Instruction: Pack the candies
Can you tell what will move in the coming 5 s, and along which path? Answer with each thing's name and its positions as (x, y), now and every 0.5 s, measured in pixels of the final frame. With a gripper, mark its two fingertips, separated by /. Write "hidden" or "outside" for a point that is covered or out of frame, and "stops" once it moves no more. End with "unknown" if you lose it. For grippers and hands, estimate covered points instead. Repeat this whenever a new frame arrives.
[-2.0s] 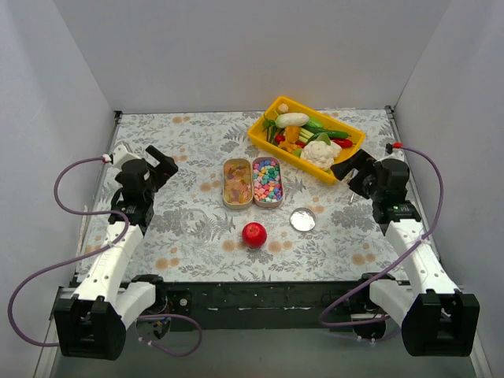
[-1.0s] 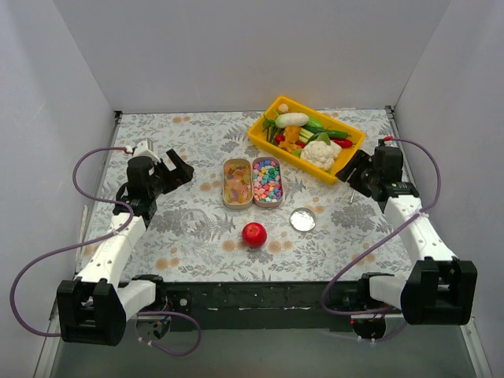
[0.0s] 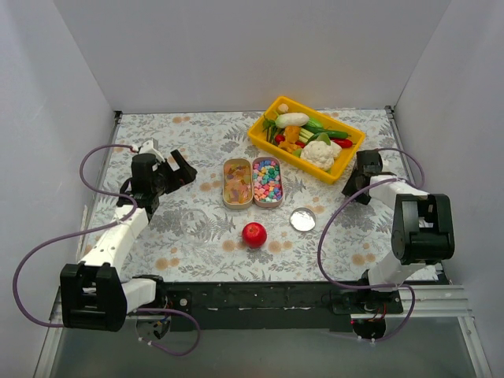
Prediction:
metal scoop: (356, 175) (356, 175) (319, 168) (267, 193) (262, 199) (259, 203) (267, 194) (275, 188) stops
robot's left gripper: (173, 181)/(195, 170) (174, 174)/(196, 164) (203, 168)/(223, 163) (234, 166)/(251, 169) (234, 175)/(252, 175) (232, 181)/(251, 179) (222, 159)/(246, 156) (216, 155)/(239, 150) (230, 141)/(252, 139) (240, 149)/(256, 149) (252, 155)/(265, 156)
robot's right gripper: (348, 194)/(358, 199) (353, 197)/(353, 197) (320, 188)/(320, 188) (275, 215)/(275, 215) (271, 218)/(271, 218) (272, 219)/(272, 219) (274, 208)/(274, 208) (286, 202)/(286, 202) stops

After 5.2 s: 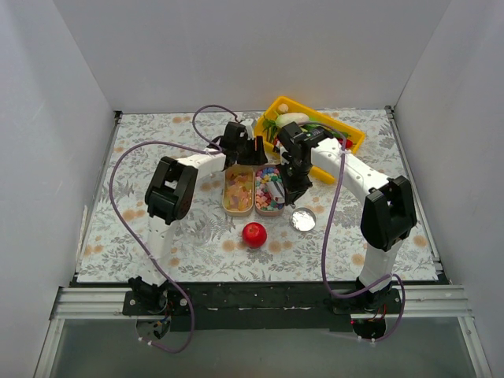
metal scoop: (278, 191) (279, 197) (279, 204) (279, 207) (277, 203) (274, 196) (276, 191) (277, 188) (279, 187) (281, 186) (283, 182)
tin of multicolored candies: (269, 190) (270, 192) (270, 195) (270, 197) (270, 197) (271, 197) (274, 197) (276, 197) (279, 196) (284, 197) (283, 198)
round silver lid: (302, 220) (302, 220) (302, 220) (302, 220) (302, 220) (303, 220) (305, 220) (307, 221) (309, 222) (313, 224) (313, 224)
robot's left gripper: (255, 161)/(267, 162) (251, 168)/(269, 168) (250, 168)/(269, 168) (251, 168)/(267, 168) (251, 168)/(267, 169) (253, 167)/(268, 169) (255, 168)/(269, 170) (255, 169)/(268, 170) (245, 167)/(263, 165) (229, 156)/(249, 150) (222, 158)/(243, 152)
robot's right gripper: (288, 203)/(288, 203) (291, 215)/(291, 215) (286, 221)/(286, 221) (288, 217)/(288, 217) (284, 213)/(284, 213) (282, 207)/(282, 207) (282, 205)/(282, 205) (284, 210)/(284, 210) (289, 207)/(289, 207) stops

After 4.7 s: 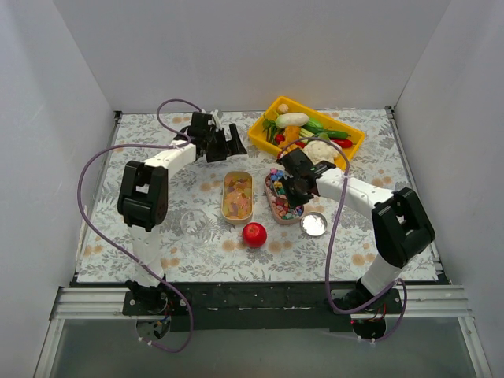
metal scoop: (281, 183) (283, 180) (279, 181) (271, 188) (253, 202) (226, 221) (216, 233) (213, 241) stops
robot's left gripper: (225, 158)/(246, 151) (219, 158)/(240, 151) (173, 173)/(194, 156) (164, 232)/(178, 208) (179, 234)/(190, 211) (184, 225)/(196, 204) (192, 220)/(203, 203) (194, 220)/(206, 205) (187, 221)/(200, 206) (191, 220)/(204, 208) (192, 217)/(206, 206)
robot's right gripper: (292, 206)/(292, 206) (294, 203)/(294, 203) (292, 205)/(292, 205) (287, 207)/(287, 207) (275, 221)/(275, 221) (241, 241)/(241, 241) (238, 252)/(238, 252) (227, 256)/(227, 256) (229, 258)/(229, 258) (227, 248)/(227, 248) (226, 253)/(226, 253)

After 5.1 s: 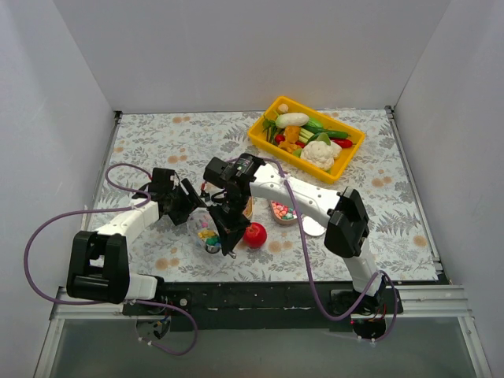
metal scoop: (211, 239) (213, 234) (207, 235) (207, 234) (209, 222) (255, 192) (288, 209) (289, 205) (285, 204) stops
robot's left gripper: (191, 217)/(205, 205) (190, 220)/(204, 209) (188, 219)/(203, 208) (187, 215)/(202, 203) (182, 210)/(201, 195) (178, 196)/(200, 180) (179, 196)/(201, 181) (179, 198)/(201, 183) (183, 194)/(205, 180) stops
robot's right gripper: (226, 253)/(226, 253) (225, 246)/(225, 246) (219, 248)/(219, 248) (220, 243)/(220, 243) (216, 233)/(216, 233) (272, 213)/(272, 213) (302, 226)/(302, 226) (299, 219)/(299, 219) (295, 223)/(295, 223) (291, 215)/(291, 215) (294, 216)/(294, 216)

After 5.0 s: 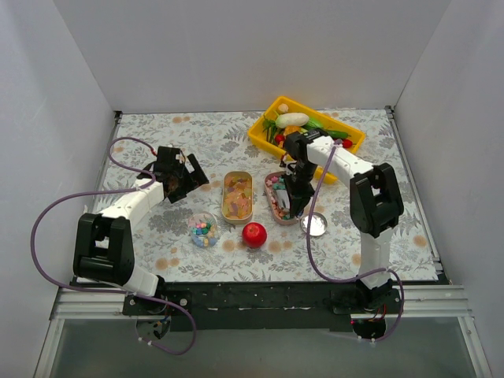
metal scoop: (285, 202) (285, 202) (284, 191) (283, 188) (278, 186) (267, 184) (233, 215) (211, 233) (204, 241) (203, 236) (207, 230)
robot's left gripper: (185, 194)/(207, 181) (187, 195)/(210, 181) (187, 195)/(209, 181) (188, 195)/(210, 182) (188, 195)/(211, 182) (187, 194)/(210, 181) (186, 202)/(209, 188) (187, 211)/(210, 197) (186, 210)/(209, 197) (183, 207)/(207, 193) (183, 206)/(206, 193)
robot's right gripper: (294, 216)/(294, 216) (293, 217)/(293, 217) (291, 207)/(291, 207) (291, 204)/(291, 204) (290, 210)/(290, 210) (280, 205)/(280, 205) (243, 243)/(243, 243) (223, 256)/(223, 256) (215, 255)/(215, 255) (215, 249)/(215, 249) (218, 248)/(218, 248)

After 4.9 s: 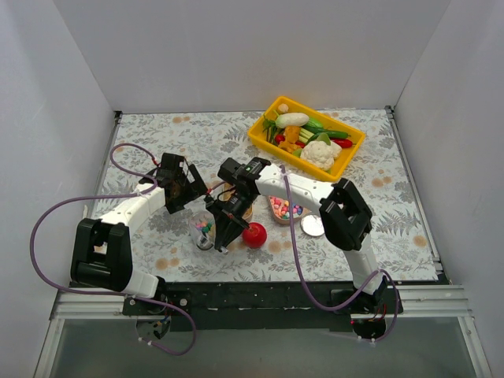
metal scoop: (204, 238) (222, 200) (240, 192) (247, 201) (252, 208) (254, 214) (249, 201) (247, 202) (247, 210) (246, 220) (241, 231)
tin of orange gummies: (237, 197) (237, 197) (237, 197) (237, 197) (237, 211) (237, 217) stops
red tomato: (254, 235) (254, 235) (254, 235) (254, 235) (259, 241) (262, 245) stops
robot's left gripper: (183, 206)/(206, 193) (184, 200)/(208, 187) (206, 170)/(224, 160) (226, 168)/(239, 164) (228, 189)/(238, 185) (221, 164)/(239, 157) (234, 176)/(245, 173) (239, 185)/(247, 184) (237, 184)/(244, 182) (220, 171)/(231, 169) (216, 180)/(226, 178)
robot's right gripper: (217, 249)/(217, 249) (230, 217)/(230, 217) (248, 209)/(248, 209) (258, 222)/(258, 222) (265, 230)/(265, 230) (268, 234)/(268, 234) (259, 221)/(259, 221) (257, 216)/(257, 216) (257, 212)/(257, 212) (259, 232)/(259, 232) (248, 235)/(248, 235)

